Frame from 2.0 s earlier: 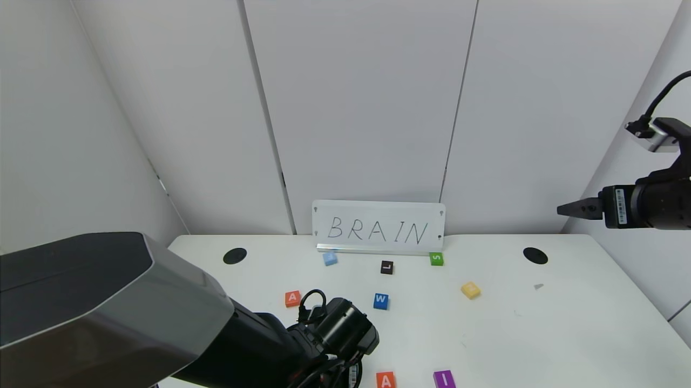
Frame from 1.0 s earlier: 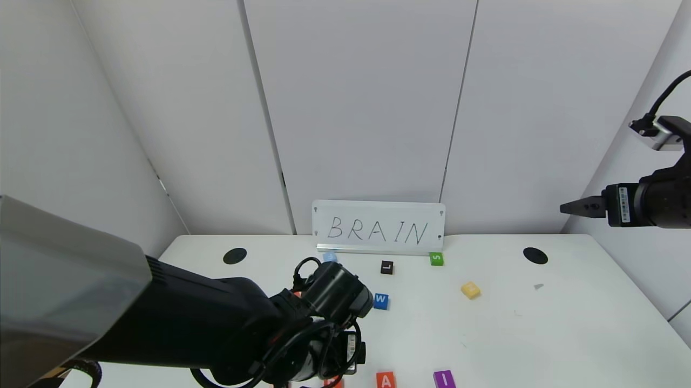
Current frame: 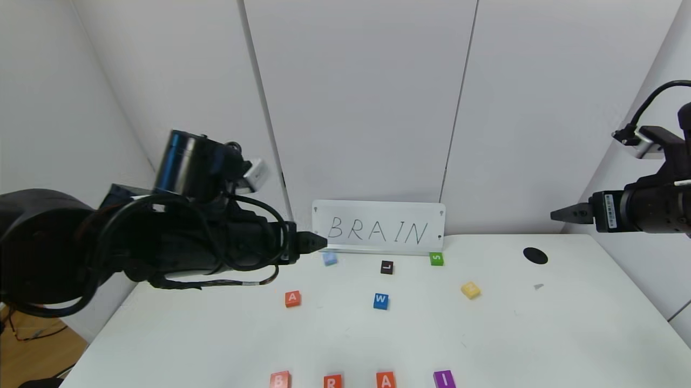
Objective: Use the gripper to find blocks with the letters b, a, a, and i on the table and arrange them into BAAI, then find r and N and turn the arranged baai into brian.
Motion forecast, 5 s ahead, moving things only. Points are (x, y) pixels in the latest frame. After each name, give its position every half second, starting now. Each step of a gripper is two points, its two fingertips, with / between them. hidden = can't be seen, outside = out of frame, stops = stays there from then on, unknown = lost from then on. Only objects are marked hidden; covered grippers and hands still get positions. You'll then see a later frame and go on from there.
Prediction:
robot's left gripper: (271, 243)/(323, 239) (242, 219)/(293, 214) (237, 216)/(289, 211) (233, 215)/(285, 209) stops
robot's right gripper: (559, 219)/(618, 219) (525, 236)/(580, 240) (490, 262)/(548, 283) (458, 256)/(506, 288) (459, 262)/(500, 296) (462, 280)/(502, 314) (462, 284)/(502, 317) (463, 280)/(503, 310) (461, 283)/(500, 311) (467, 288)/(493, 307) (473, 294)/(485, 303)

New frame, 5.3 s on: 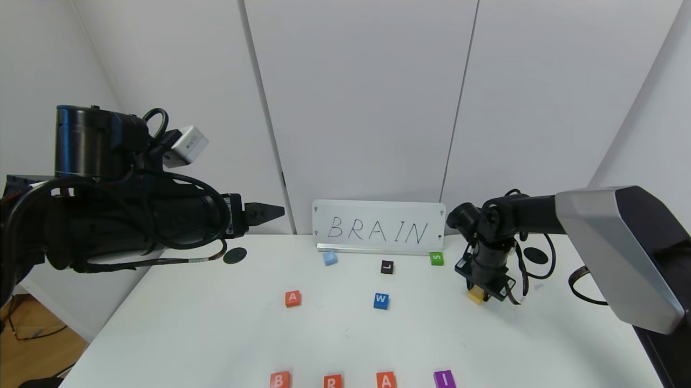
yellow letter N block: (477, 294) (484, 289) (485, 294) (484, 311) (494, 332) (501, 351) (504, 363) (504, 368) (502, 372) stops
robot's right gripper: (474, 294)/(485, 302) (479, 289)/(492, 297) (480, 293)/(495, 300) (476, 314)/(492, 317) (490, 340)/(506, 340) (493, 355)/(509, 355) (499, 370)/(515, 370) (499, 374)/(515, 374) (499, 376)/(514, 376) (486, 376)/(525, 375) (483, 357)/(531, 358)

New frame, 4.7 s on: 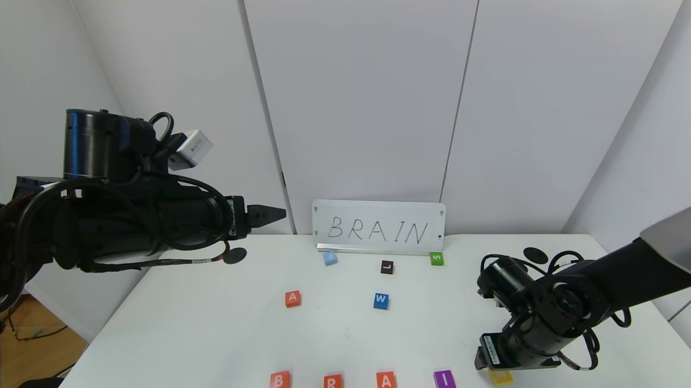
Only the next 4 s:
robot's left gripper: (233, 217)/(283, 212) (232, 216)/(283, 212) (199, 217)/(255, 217) (117, 247)/(185, 254) outside/(63, 348) outside outside outside outside
robot's right gripper: (484, 374)/(528, 374) (494, 330)/(546, 331) (547, 271)/(609, 272) (668, 274)/outside outside stops

